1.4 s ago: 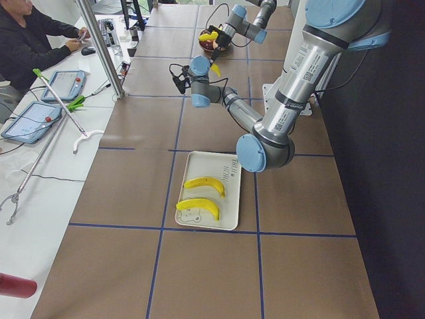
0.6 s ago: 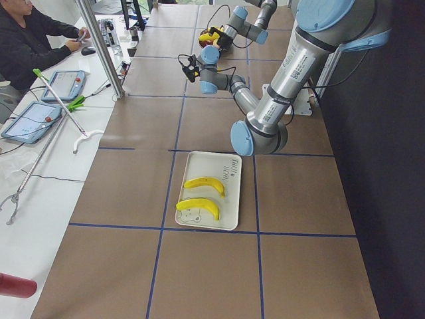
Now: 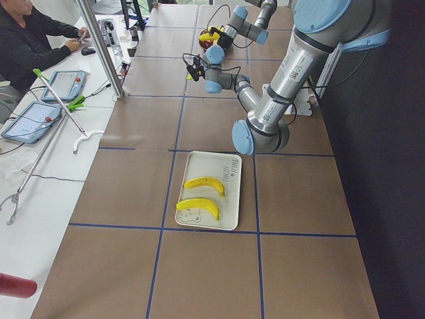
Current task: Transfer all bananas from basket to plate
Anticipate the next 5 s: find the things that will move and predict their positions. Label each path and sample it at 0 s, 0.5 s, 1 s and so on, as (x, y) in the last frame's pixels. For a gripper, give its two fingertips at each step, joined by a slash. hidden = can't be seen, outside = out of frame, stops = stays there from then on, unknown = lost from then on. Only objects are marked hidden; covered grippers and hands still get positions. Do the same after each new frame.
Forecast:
yellow banana: (202, 72) (203, 79) (203, 85) (204, 92) (208, 116) (213, 142) (215, 160) (212, 165) (211, 170) (211, 173) (211, 174)
robot's left gripper: (201, 75)/(197, 68) (200, 73)/(196, 68) (199, 76)/(195, 71) (200, 94)/(197, 88) (207, 135)/(205, 130) (210, 158)/(209, 153) (210, 164)/(209, 159) (207, 171)/(206, 166) (205, 176)/(203, 164) (202, 170)/(200, 155) (201, 163)/(198, 148)
robot's right gripper: (210, 68)/(210, 68) (211, 66)/(211, 67) (213, 61)/(212, 63) (213, 46)/(213, 47) (206, 28)/(206, 28) (204, 24)/(204, 22) (204, 24)/(204, 21) (204, 23)/(204, 21) (205, 23)/(204, 21) (211, 20)/(209, 16) (216, 22)/(213, 16)

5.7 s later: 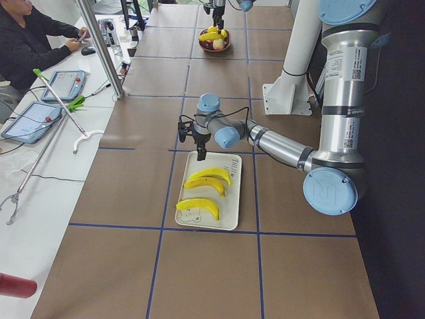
yellow banana: (211, 36) (211, 36) (211, 36) (212, 34) (211, 32) (211, 30) (207, 25) (200, 18) (202, 31) (204, 44) (208, 54)
robot's left gripper: (199, 160)/(197, 144) (199, 159)/(196, 143) (199, 159)/(196, 144) (199, 159)/(196, 144) (199, 159)/(196, 143) (199, 159)/(196, 143) (199, 159)/(196, 143) (196, 148)/(193, 133) (193, 127)/(190, 111) (200, 101)/(197, 85) (205, 81)/(201, 64)
robot's right gripper: (219, 32)/(215, 26) (220, 35)/(216, 28) (220, 36)/(216, 29) (220, 35)/(217, 30) (219, 35)/(217, 32) (219, 34)/(217, 31) (217, 24)/(216, 22) (208, 18)/(208, 17) (205, 26)/(205, 26) (213, 45)/(212, 46) (221, 57)/(220, 59)

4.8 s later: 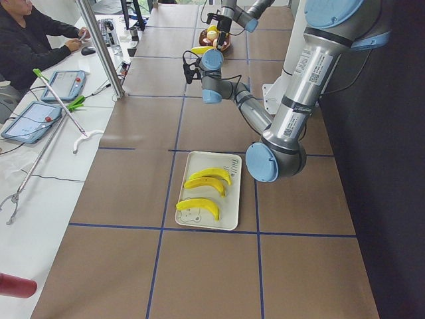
yellow banana: (205, 51) (211, 56) (216, 61) (218, 62) (216, 65) (210, 73) (205, 81) (205, 109) (205, 141) (205, 162) (203, 160)
robot's left gripper: (203, 87)/(199, 70) (205, 76)/(201, 59) (208, 71)/(205, 55) (215, 71)/(212, 54) (214, 66)/(212, 59) (210, 67)/(209, 60) (204, 79)/(202, 73) (198, 122)/(195, 116) (204, 153)/(202, 147) (205, 161)/(199, 147) (196, 178)/(193, 160)
robot's right gripper: (217, 52)/(216, 53) (225, 60)/(223, 62) (230, 64)/(228, 66) (230, 65)/(228, 66) (230, 64)/(228, 66) (231, 60)/(228, 64) (226, 55)/(223, 59) (214, 47)/(213, 49) (207, 43)/(207, 44) (198, 26)/(196, 23) (198, 5)/outside

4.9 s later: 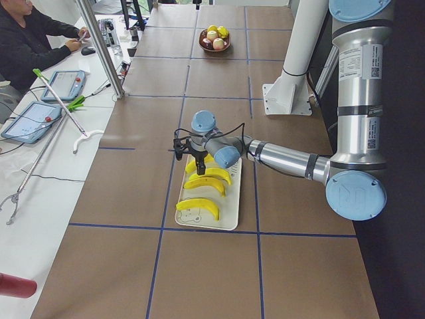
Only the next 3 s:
robot's left gripper: (199, 173)/(196, 156) (187, 205)/(189, 184) (195, 231)/(198, 206) (200, 232)/(202, 207) stops
robot's right gripper: (197, 8)/(194, 3) (204, 1)/outside (206, 2)/outside (206, 0)/outside outside outside outside

